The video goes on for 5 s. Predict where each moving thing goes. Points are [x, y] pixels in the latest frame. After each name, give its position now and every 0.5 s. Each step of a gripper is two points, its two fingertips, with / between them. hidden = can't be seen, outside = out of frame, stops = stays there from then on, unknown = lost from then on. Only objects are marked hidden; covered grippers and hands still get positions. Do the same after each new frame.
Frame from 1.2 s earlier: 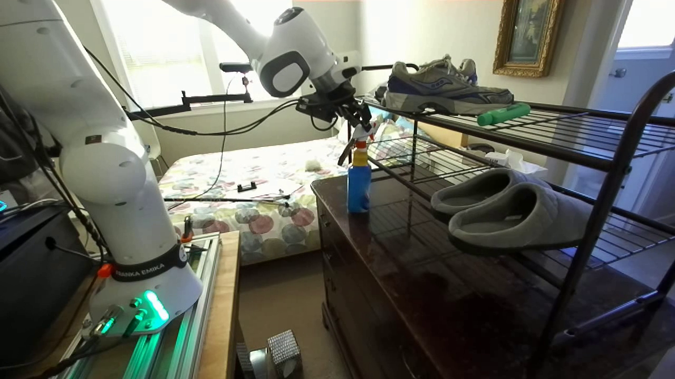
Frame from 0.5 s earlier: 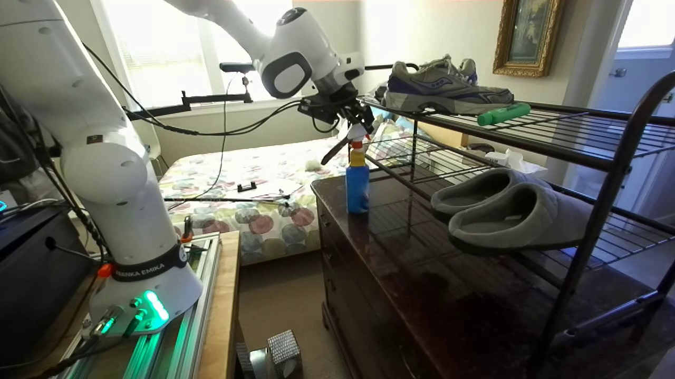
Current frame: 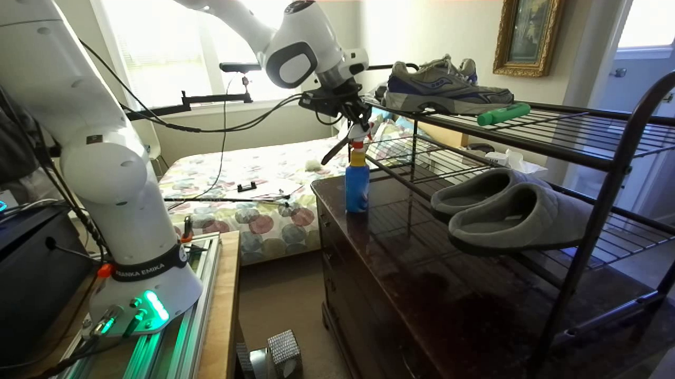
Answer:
blue spray bottle: [358, 176] [367, 185] [372, 202] [375, 209] [379, 214] [396, 230] [399, 231] stops
gripper: [366, 130]/[361, 128] [376, 135]/[371, 135] [381, 143]/[376, 143] [384, 149]/[381, 148] [391, 154]/[389, 152] [409, 169]/[409, 165] [414, 171]/[415, 167] [405, 174]/[408, 164] [370, 157]/[370, 149] [357, 139]/[344, 132] [338, 140]/[317, 135]

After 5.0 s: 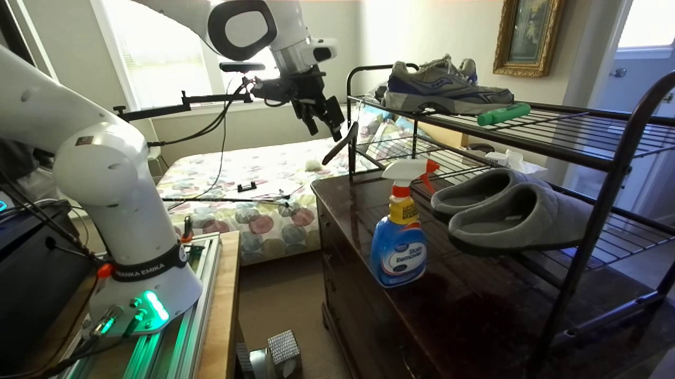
gripper: [338, 140]/[317, 135] [341, 140]/[316, 136] [343, 133]/[315, 131] [345, 133]/[316, 134] [341, 145]/[319, 146] [339, 149]/[328, 150] [345, 147]/[320, 149] [341, 150]/[326, 151] [339, 152]/[336, 152] [347, 153]/[344, 153] [354, 151]/[351, 151]

